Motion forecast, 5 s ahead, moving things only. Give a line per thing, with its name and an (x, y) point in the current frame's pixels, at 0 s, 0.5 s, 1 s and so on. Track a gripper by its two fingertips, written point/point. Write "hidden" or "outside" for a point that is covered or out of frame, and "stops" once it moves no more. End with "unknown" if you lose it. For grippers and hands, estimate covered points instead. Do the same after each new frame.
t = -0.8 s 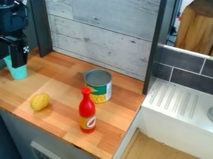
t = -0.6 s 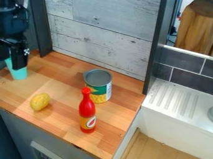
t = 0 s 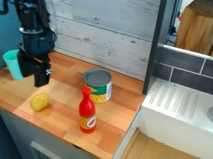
yellow potato: (40, 102) (40, 102) (40, 102) (40, 103) (33, 94) hidden hidden hidden hidden hidden (0, 88)
black robot gripper: (26, 76)/(40, 86) (30, 87)/(42, 98) (33, 95)/(46, 106) (36, 98)/(46, 107) (29, 89)/(40, 98) (11, 82)/(16, 90) (0, 79)/(2, 87) (0, 81)/(1, 89) (0, 82)/(0, 91) (0, 76)/(0, 86) (0, 71)/(0, 81)

